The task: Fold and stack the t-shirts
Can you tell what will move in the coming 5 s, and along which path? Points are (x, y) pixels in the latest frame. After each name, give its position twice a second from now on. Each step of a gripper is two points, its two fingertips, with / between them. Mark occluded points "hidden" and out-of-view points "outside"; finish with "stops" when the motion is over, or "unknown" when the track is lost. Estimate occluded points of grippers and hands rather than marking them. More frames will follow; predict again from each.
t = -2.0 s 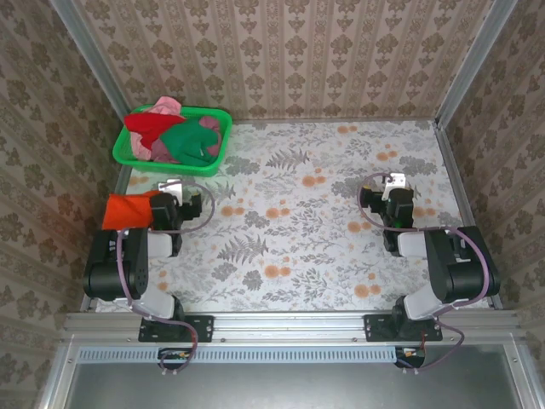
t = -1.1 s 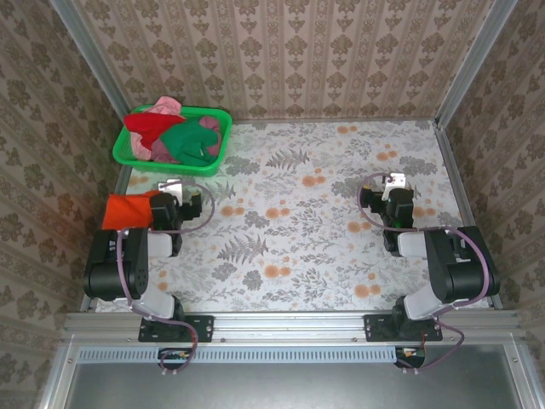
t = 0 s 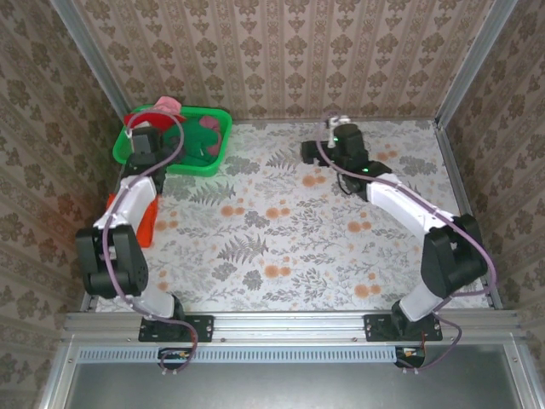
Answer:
robot's left gripper: (147, 158)/(174, 144) (162, 159)/(180, 144) (180, 152)/(180, 152) (174, 133)/(174, 133) (163, 132)/(167, 129) (158, 166)/(180, 146) (180, 171)/(186, 164) (179, 155)/(180, 155) (160, 72)/(160, 72) (162, 92)/(177, 77) (183, 153)/(202, 140)
robot's right gripper: (308, 145)/(338, 143) (247, 167)/(275, 157) (247, 164)/(274, 154) (248, 163)/(276, 154) (251, 160)/(279, 154) (255, 168)/(284, 164) stops

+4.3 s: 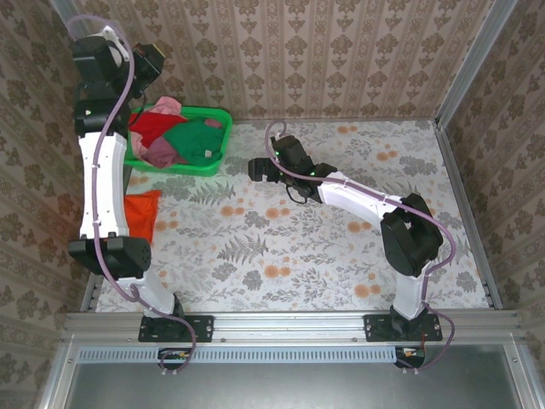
mauve t-shirt with star print: (181, 149) (181, 149) (181, 149) (181, 149) (187, 166) (193, 183) (198, 197) stops
green t-shirt: (194, 141) (194, 141) (194, 141) (194, 141) (192, 125) (190, 109) (190, 98) (201, 107) (193, 128) (186, 142) (188, 141)
robot's left gripper: (158, 53)/(159, 52) (175, 139)/(193, 125) (187, 155)/(203, 144) (184, 162)/(196, 154) (186, 144)/(186, 144) (160, 48)/(160, 47) (175, 32)/(175, 32) (201, 57)/(202, 57) (135, 102)/(151, 82) (158, 167)/(178, 143) (191, 160)/(195, 152)
robot's right gripper: (255, 166)/(283, 164) (255, 165)/(283, 164) (256, 164)/(284, 163) (261, 169)/(288, 169) (261, 167)/(289, 168) (263, 175)/(290, 176) (272, 167)/(298, 168) (258, 177)/(281, 172) (256, 185)/(280, 180) stops

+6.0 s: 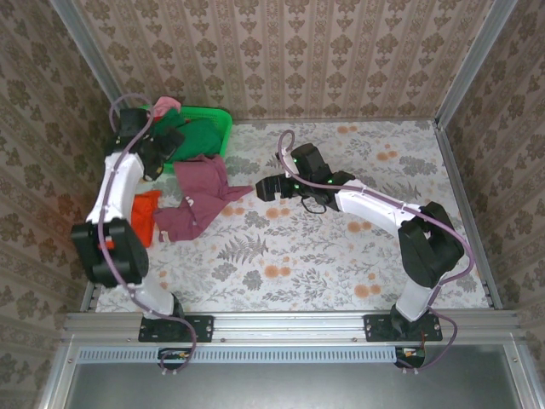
mauve t-shirt with star print: (198, 197) (198, 197) (204, 190) (228, 153) (269, 172) (282, 190) (278, 204) (271, 216) (268, 220) (276, 211) (306, 200)
robot's left gripper: (162, 166)/(180, 142) (192, 213)/(212, 194) (204, 178)/(204, 178) (217, 116)/(218, 116) (278, 139)/(279, 139) (301, 167)/(301, 167) (257, 180)/(257, 180) (248, 235)/(248, 235) (242, 238)/(242, 238) (246, 216)/(246, 216) (253, 168)/(279, 170)
robot's right gripper: (259, 188)/(283, 182) (259, 189)/(283, 183) (267, 187)/(292, 181) (294, 184)/(320, 183) (332, 194)/(360, 198) (342, 203)/(368, 212) (317, 194)/(342, 199) (270, 179)/(294, 180) (257, 196)/(266, 192) (290, 175)/(290, 175) (339, 183)/(359, 190)

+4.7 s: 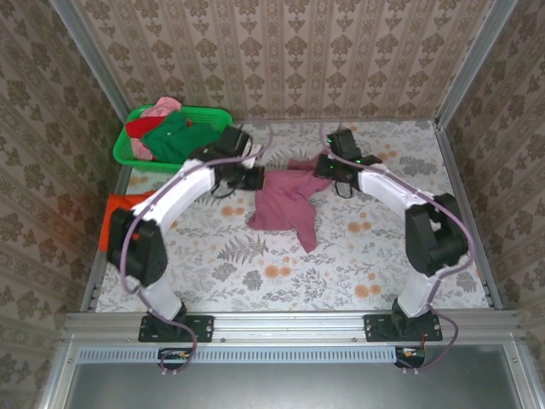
mauve t-shirt with star print: (290, 198) (317, 201) (317, 200) (313, 201) (310, 204) (315, 204) (292, 188) (294, 190) (293, 193) (291, 201) (288, 212)
robot's left gripper: (260, 185)/(260, 185) (242, 194)/(270, 193) (212, 224)/(239, 211) (218, 216)/(238, 198) (252, 215)/(271, 197) (281, 201)/(281, 201) (255, 158)/(268, 147) (240, 202)/(259, 192) (254, 201)/(257, 200) (244, 235)/(247, 234) (229, 260)/(233, 258)
robot's right gripper: (322, 167)/(323, 167) (340, 182)/(366, 191) (283, 220)/(305, 215) (288, 209)/(288, 209) (315, 222)/(315, 222) (315, 220)/(315, 220) (301, 220)/(314, 222) (309, 211)/(327, 212) (315, 209)/(335, 211) (355, 204)/(374, 215) (351, 198)/(365, 207)

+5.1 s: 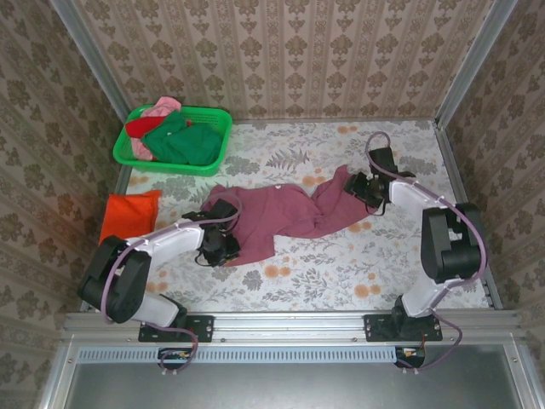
mauve t-shirt with star print: (287, 214) (287, 214) (297, 203) (292, 188) (285, 206) (280, 217) (281, 217) (281, 217) (281, 219) (279, 221) (281, 214)
robot's left gripper: (229, 260)/(233, 258) (230, 260)/(234, 258) (230, 255)/(233, 253) (229, 249)/(233, 247) (232, 252)/(236, 249) (214, 261)/(231, 252) (212, 248)/(224, 241) (224, 249)/(227, 248) (226, 253)/(226, 253) (221, 252)/(221, 252) (218, 241)/(219, 241)
robot's right gripper: (348, 189)/(360, 197) (336, 175)/(342, 178) (337, 160)/(337, 160) (341, 100)/(341, 100) (374, 207)/(374, 207) (372, 212)/(386, 223) (369, 206)/(385, 218) (369, 207)/(384, 219) (373, 221)/(383, 229) (374, 219)/(381, 224) (377, 211)/(377, 211)

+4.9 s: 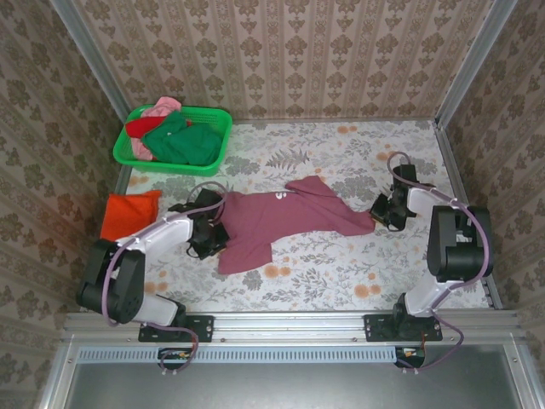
mauve t-shirt with star print: (278, 220) (293, 190) (308, 172) (303, 171) (305, 162) (307, 153) (308, 187) (305, 185) (305, 191) (305, 181) (304, 189)
robot's left gripper: (220, 249)/(221, 249) (197, 166)/(197, 166) (162, 128)/(162, 127) (188, 79)/(188, 78) (189, 22)/(189, 22) (214, 162)/(214, 162) (222, 240)/(222, 240) (216, 239)/(217, 238) (219, 255)/(219, 255) (223, 224)/(223, 224) (222, 255)/(222, 255)
robot's right gripper: (375, 218)/(375, 218) (401, 142)/(401, 142) (451, 115)/(451, 115) (430, 87)/(430, 87) (463, 9)/(463, 9) (426, 162)/(426, 162) (394, 242)/(394, 242) (404, 227)/(404, 227) (407, 219)/(407, 219) (418, 188)/(418, 188) (412, 211)/(412, 211)

